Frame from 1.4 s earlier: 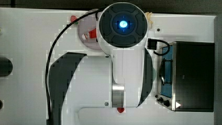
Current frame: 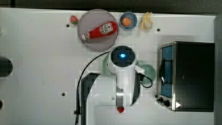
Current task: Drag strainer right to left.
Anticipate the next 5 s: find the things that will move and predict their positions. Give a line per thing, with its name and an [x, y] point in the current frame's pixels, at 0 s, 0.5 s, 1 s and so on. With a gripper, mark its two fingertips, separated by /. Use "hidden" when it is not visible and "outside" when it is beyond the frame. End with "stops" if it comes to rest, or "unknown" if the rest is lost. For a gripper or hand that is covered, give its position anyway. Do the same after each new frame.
green oval strainer: [117, 72] [117, 72] [117, 72] [116, 72] [107, 72] [96, 72] [85, 72] [70, 72] [58, 71] [49, 71] [43, 73]
gripper: [122, 87]/[116, 71] [114, 84]/[111, 69] [113, 85]/[112, 71] [106, 85]/[106, 72] [97, 85]/[96, 71] [86, 85]/[86, 71] [74, 85]/[74, 71] [60, 84]/[60, 70] [46, 81]/[46, 67] [41, 83]/[41, 70] [34, 86]/[34, 72]

